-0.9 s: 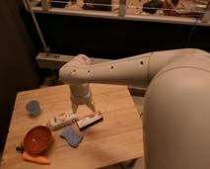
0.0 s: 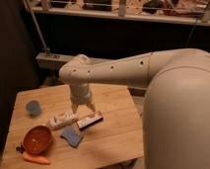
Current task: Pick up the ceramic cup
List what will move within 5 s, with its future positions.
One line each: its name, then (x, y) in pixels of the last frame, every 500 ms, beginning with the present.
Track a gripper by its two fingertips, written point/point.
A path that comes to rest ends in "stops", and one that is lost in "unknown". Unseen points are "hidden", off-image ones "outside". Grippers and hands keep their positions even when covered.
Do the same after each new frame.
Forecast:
robot's right gripper: (73, 111)/(93, 109) (73, 111)/(93, 109) (73, 112)/(93, 109) (73, 112)/(93, 109) (73, 112)/(93, 109) (73, 111)/(93, 109) (73, 111)/(93, 109) (72, 111)/(93, 109) (49, 101)/(69, 95) (24, 100)/(44, 91) (21, 98)/(41, 90)

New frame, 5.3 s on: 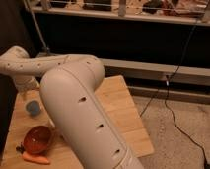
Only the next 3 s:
blue-grey ceramic cup: (33, 108) (33, 108) (33, 108) (34, 108) (36, 108) (34, 103) (37, 96)
robot's right gripper: (22, 100)/(41, 92) (25, 103)/(43, 95) (28, 106)/(46, 98) (33, 109)/(48, 102) (39, 107)/(42, 106) (39, 100)/(41, 99) (43, 94)/(44, 93)

